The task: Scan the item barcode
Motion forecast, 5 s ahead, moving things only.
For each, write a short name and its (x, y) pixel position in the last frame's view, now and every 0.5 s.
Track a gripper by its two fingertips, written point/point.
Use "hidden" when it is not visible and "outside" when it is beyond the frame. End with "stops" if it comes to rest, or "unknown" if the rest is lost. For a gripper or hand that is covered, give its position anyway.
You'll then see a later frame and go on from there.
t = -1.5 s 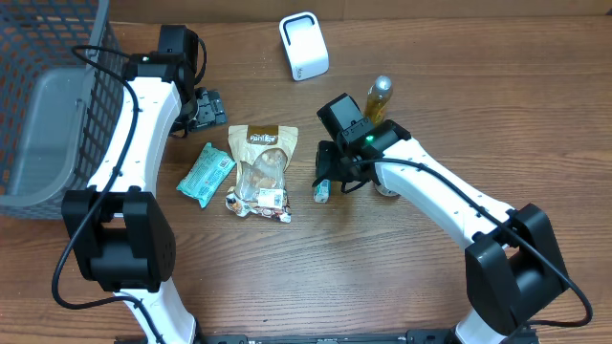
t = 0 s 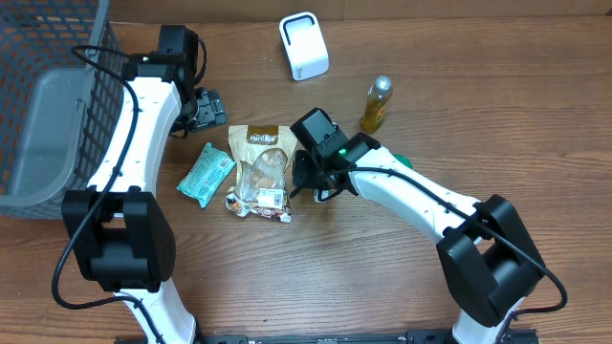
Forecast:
small teal and white tissue pack: (325, 183) (330, 184) (334, 185) (338, 185) (338, 185) (338, 185) (338, 185) (333, 179) (330, 161) (328, 166) (329, 178)
robot's right gripper: (306, 177)/(308, 177) (318, 180)/(318, 180) (322, 178)/(333, 178) (326, 180)/(338, 180) (326, 182)/(340, 181) (327, 189)/(345, 187) (339, 188)/(339, 188) (336, 182)/(336, 182) (322, 140)/(322, 140) (324, 164)/(324, 164) (327, 176)/(327, 176)

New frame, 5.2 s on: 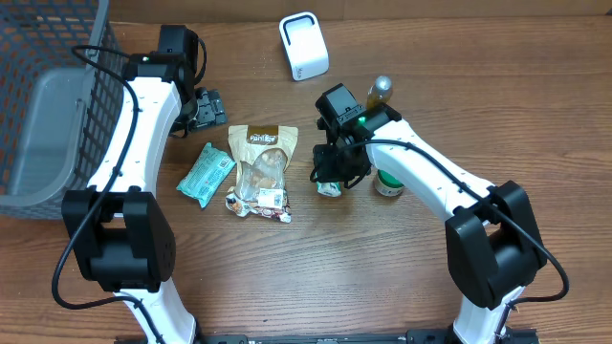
small teal and white tissue pack: (329, 180) (320, 64) (299, 13) (290, 13) (294, 17) (298, 20) (299, 23) (302, 26) (396, 34) (449, 93) (482, 152)
robot's right gripper: (327, 176)/(327, 176) (319, 48)/(319, 48) (297, 13)/(297, 13) (301, 12)/(301, 12) (304, 14)/(304, 14) (306, 29)/(306, 29) (306, 29)/(306, 29) (312, 31)/(312, 31) (400, 24)/(400, 24) (491, 106)/(491, 106) (482, 150)/(484, 151)

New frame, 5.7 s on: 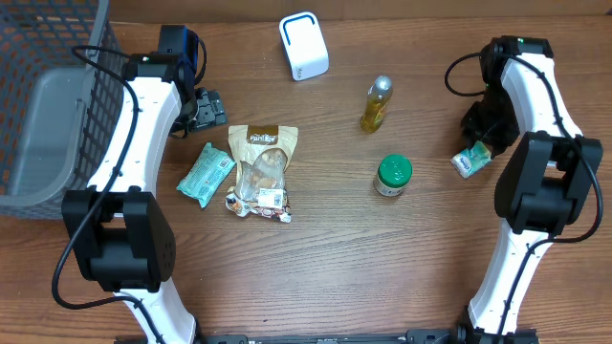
robot's right gripper: (475, 149)/(492, 156) (441, 91)/(467, 107) (384, 77)/(429, 97) (363, 63)/(407, 82) (367, 78)/(408, 97) (371, 84)/(408, 104) (372, 87)/(404, 105) (376, 93)/(398, 105) (375, 96)/(395, 106) (370, 95)/(398, 102) (371, 94)/(396, 100)

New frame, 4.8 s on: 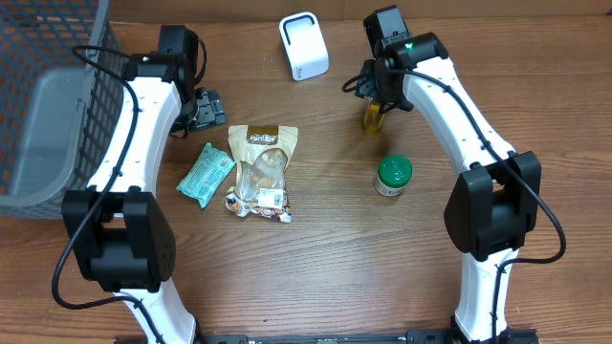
yellow bottle with silver cap: (376, 106) (377, 108) (378, 110) (371, 120) (335, 135) (316, 156) (315, 164) stops
robot's right gripper: (369, 93)/(398, 100) (375, 96)/(393, 100) (377, 99)/(392, 102) (370, 104)/(385, 107) (328, 122)/(344, 123) (311, 143)/(327, 143) (310, 154)/(327, 152) (304, 154)/(334, 152) (299, 158)/(344, 154) (295, 141)/(342, 138) (351, 111)/(398, 120)

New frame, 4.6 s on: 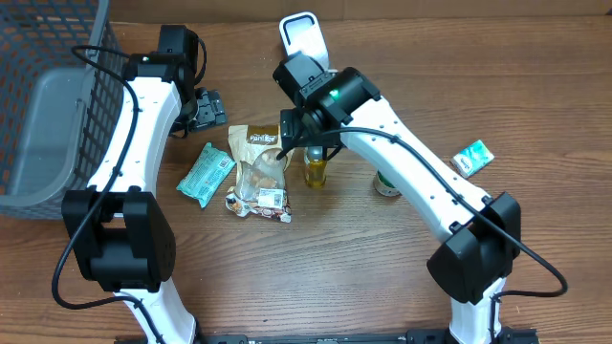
robot's right gripper: (299, 137)/(347, 134) (360, 107)/(406, 119) (368, 104)/(414, 117) stops

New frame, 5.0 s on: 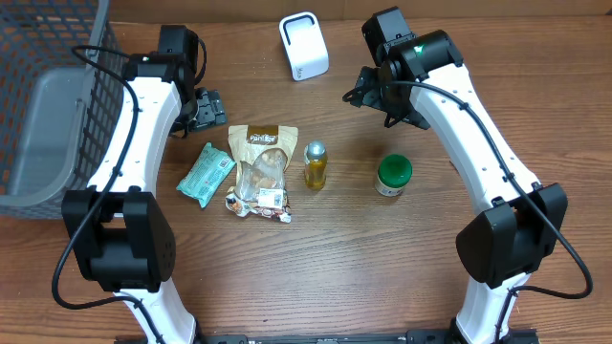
robot's right gripper: (368, 104)/(414, 117) (362, 104)/(407, 118) (355, 105)/(400, 118) (338, 100)/(384, 109) (292, 132)/(339, 131) (295, 151)/(339, 148) (304, 160)/(338, 158) (304, 159)/(336, 157) (303, 159)/(333, 158) (303, 161)/(328, 160) (308, 163)/(331, 161)

